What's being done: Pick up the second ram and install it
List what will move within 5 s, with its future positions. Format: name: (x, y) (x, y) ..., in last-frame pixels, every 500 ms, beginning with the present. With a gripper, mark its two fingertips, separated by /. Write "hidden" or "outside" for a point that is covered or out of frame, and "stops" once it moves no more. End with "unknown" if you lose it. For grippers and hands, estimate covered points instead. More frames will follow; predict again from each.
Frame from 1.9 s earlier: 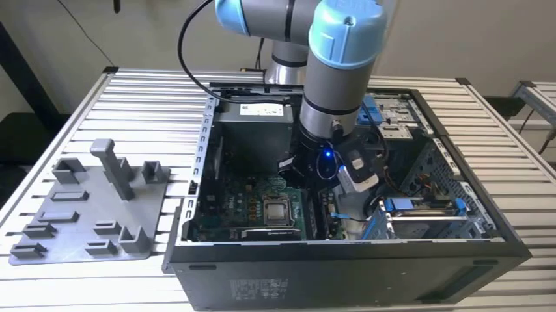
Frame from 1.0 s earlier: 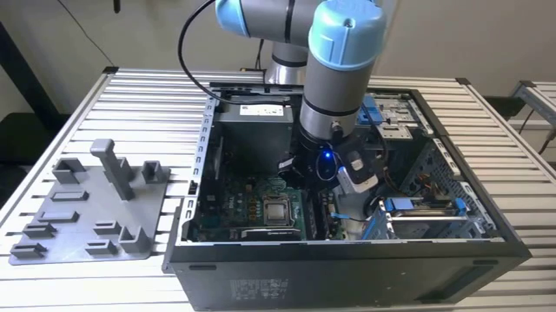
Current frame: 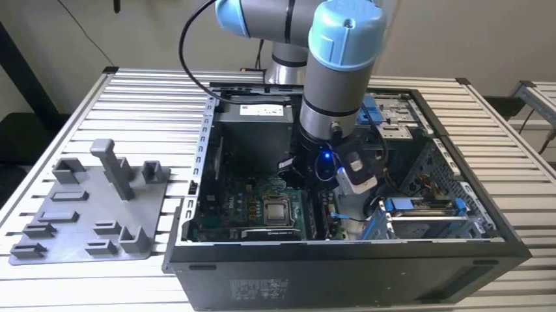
gripper: (312, 198)/(310, 198) (312, 199)/(310, 199) (312, 200)/(309, 200) (311, 201)/(309, 201) (313, 201)/(307, 201) (316, 198)/(306, 198) (318, 190)/(307, 190) (318, 188)/(308, 188) (313, 188)/(313, 188) stops

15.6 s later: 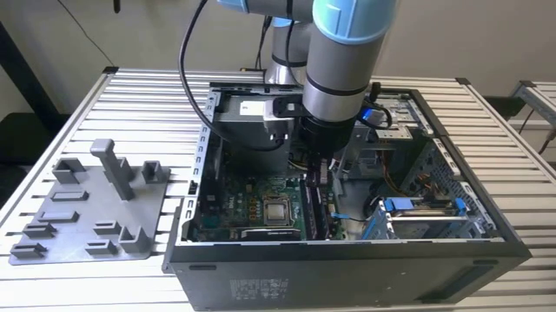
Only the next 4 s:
gripper: (313, 184)/(313, 184) (313, 184)/(313, 184) (313, 185)/(313, 186) (312, 190)/(312, 190) (312, 194)/(312, 194) (312, 198)/(312, 198) stops

